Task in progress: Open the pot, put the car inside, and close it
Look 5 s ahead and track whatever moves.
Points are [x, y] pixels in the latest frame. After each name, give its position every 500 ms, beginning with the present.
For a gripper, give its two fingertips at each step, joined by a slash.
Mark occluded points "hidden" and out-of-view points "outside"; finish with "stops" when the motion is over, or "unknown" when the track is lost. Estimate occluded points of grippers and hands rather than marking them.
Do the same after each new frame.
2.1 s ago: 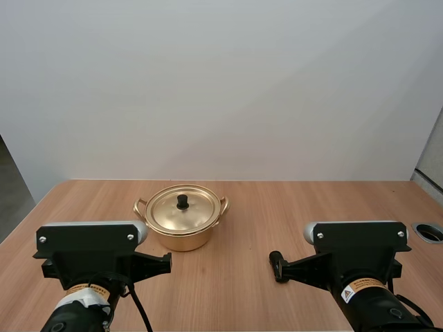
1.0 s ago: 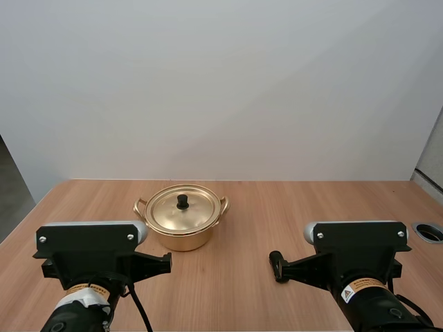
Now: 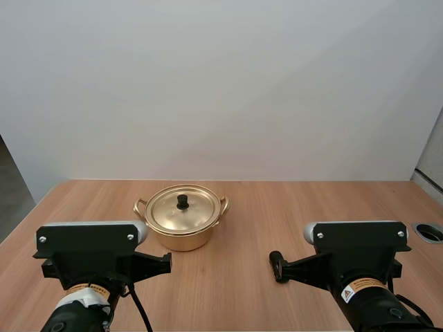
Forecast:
gold pot lid with black knob: [183, 209] [183, 209] [183, 209] [183, 209] [183, 209] [183, 209] [183, 209] [183, 209] [181, 204] [176, 168] [167, 91]
robot's left gripper: [127, 236]/[127, 236] [122, 210]/[122, 210] [87, 147]/[87, 147] [137, 120]/[137, 120] [167, 146]/[188, 158] [164, 179]/[190, 187] [166, 184]/[191, 190] [172, 191]/[195, 201] [178, 200]/[187, 204] [179, 162]/[189, 166] [154, 66]/[170, 70]
robot's right gripper: [323, 244]/[323, 244] [331, 224]/[331, 224] [363, 161]/[363, 161] [316, 197]/[316, 197] [315, 200]/[315, 200] [317, 200]/[317, 200] [317, 200]/[317, 200] [318, 200]/[318, 200] [320, 203]/[320, 203] [316, 211]/[316, 211] [283, 235]/[313, 225]

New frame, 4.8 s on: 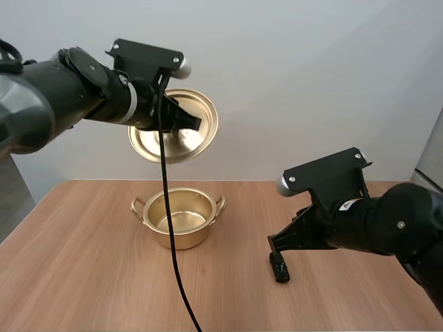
gold pot lid with black knob: [173, 126] [157, 39] [161, 40] [158, 41] [158, 42] [158, 42] [159, 42] [161, 41] [170, 15] [177, 0] [174, 10]
black toy car: [279, 266] [279, 266] [279, 266] [279, 266] [279, 266] [279, 266] [275, 236] [268, 178] [211, 190] [178, 204] [178, 217]
robot's left gripper: [168, 112]/[181, 116] [139, 23]/[159, 26] [143, 25]/[163, 28] [140, 27]/[160, 29] [141, 28]/[161, 31] [141, 28]/[161, 31] [140, 28]/[160, 31] [141, 27]/[161, 28] outside outside outside
robot's right gripper: [298, 224]/[305, 221] [281, 250]/[310, 241] [268, 249]/[296, 237] [272, 260]/[298, 249] [273, 271]/[295, 259] [271, 271]/[288, 261] [276, 269]/[288, 262] [262, 184]/[275, 177] [177, 171]/[189, 166] [170, 213]/[181, 206] [168, 217]/[183, 208]

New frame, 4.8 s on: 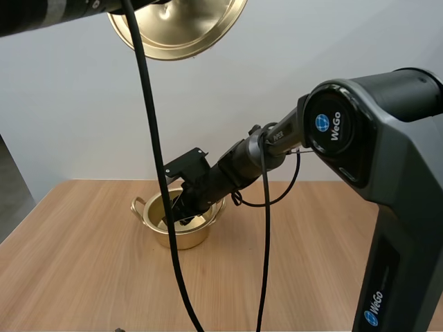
gold pot lid with black knob: [178, 0] [168, 25] [158, 50] [167, 121] [173, 163] [176, 178] [178, 193] [179, 201] [179, 205] stops
black toy car: [179, 214] [175, 221] [170, 228] [170, 229] [170, 229] [170, 229] [170, 229] hidden hidden hidden hidden
robot's left gripper: outside outside [134, 9]/[155, 15] [151, 112]/[164, 117] [181, 166]/[190, 173] [183, 174]/[190, 179] [182, 186]/[189, 191] [178, 196]/[185, 202] [182, 198]/[189, 203] [178, 195]/[191, 204] [180, 164]/[202, 174]
robot's right gripper: [171, 218]/[182, 210] [178, 201]/[178, 201] [248, 140]/[248, 140] [310, 128]/[310, 128] [320, 127]/[320, 127] [320, 128]/[320, 128] [318, 132]/[318, 132] stops

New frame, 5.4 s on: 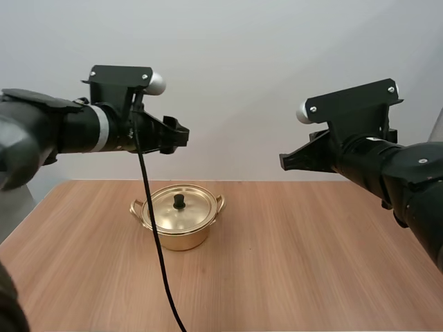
robot's left gripper: [160, 131]/[189, 136] [138, 127]/[177, 124] [141, 113]/[195, 123] [101, 182]/[147, 180] [99, 224]/[142, 224] [105, 237]/[146, 239] [125, 239]/[125, 239] stops
robot's right gripper: [316, 138]/[316, 138] [319, 131]/[319, 131] [323, 129]/[323, 129] [328, 142]/[328, 142] [334, 153]/[334, 153] [335, 145]/[335, 145] [315, 194]/[315, 194] [341, 207]/[341, 207] [312, 224]/[312, 224] [308, 242]/[308, 242] [324, 244]/[324, 244]

